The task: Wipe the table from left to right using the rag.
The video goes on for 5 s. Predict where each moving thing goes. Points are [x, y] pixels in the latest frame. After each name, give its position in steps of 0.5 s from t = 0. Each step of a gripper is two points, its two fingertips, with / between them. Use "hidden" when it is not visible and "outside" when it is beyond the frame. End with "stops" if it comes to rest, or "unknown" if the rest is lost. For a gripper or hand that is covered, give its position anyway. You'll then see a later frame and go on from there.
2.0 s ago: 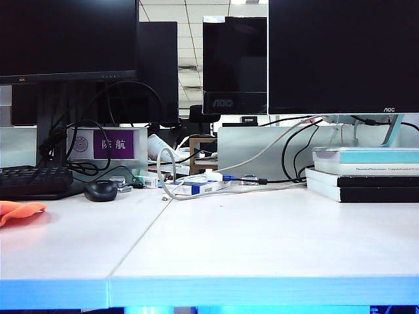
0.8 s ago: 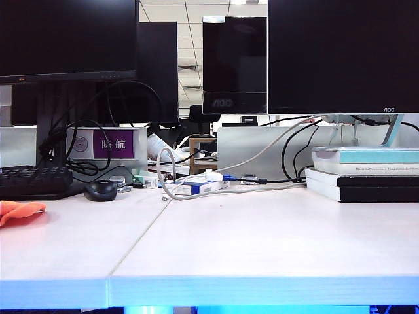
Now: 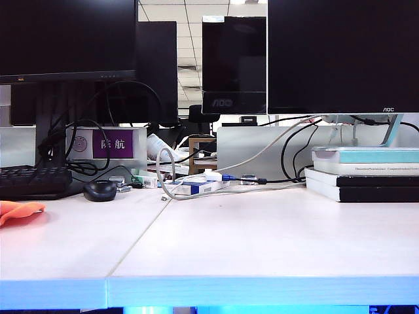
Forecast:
orange rag: [14, 212] [14, 212] [14, 212] [14, 212] [17, 211] [34, 218] [58, 225] [78, 229] [112, 232] [170, 231] [220, 231]
robot's left gripper: outside outside outside outside outside [31, 231]/[32, 231] [65, 236]/[67, 236] [88, 239]/[90, 240] [123, 243]/[125, 243] [183, 242]/[185, 242] [230, 242]/[232, 243]

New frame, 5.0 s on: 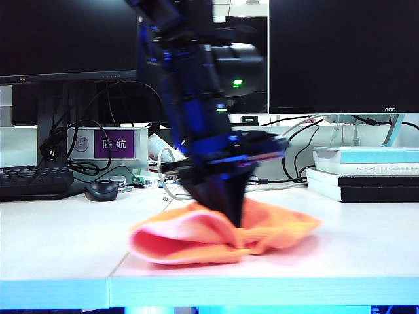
orange rag: [223, 231] [270, 231] [314, 231] [356, 232] [379, 236] [400, 241] [407, 242] hidden hidden hidden hidden
robot's left gripper: [234, 242]/[236, 243] [272, 242]/[274, 242] [317, 242]/[320, 243] [368, 247]/[371, 247] [395, 249]/[398, 248] outside outside outside stops

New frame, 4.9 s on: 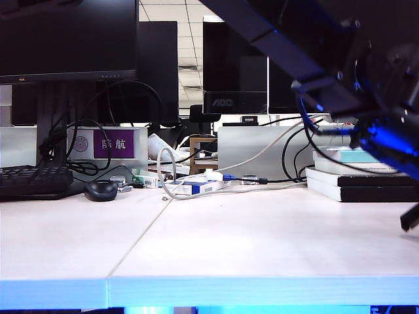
orange rag: hidden hidden [418, 196] [415, 187] [414, 162] [412, 159] [415, 181] [414, 181] [410, 159] [408, 151] [406, 198]
robot's left gripper: outside outside outside outside outside outside outside outside outside outside [400, 8]/outside

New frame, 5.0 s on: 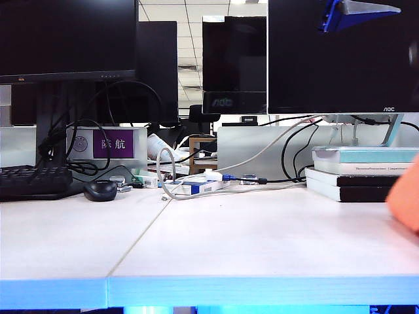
orange rag: [407, 198] [393, 201] stops
robot's left gripper: [401, 8]/outside outside outside outside outside outside outside outside outside outside outside

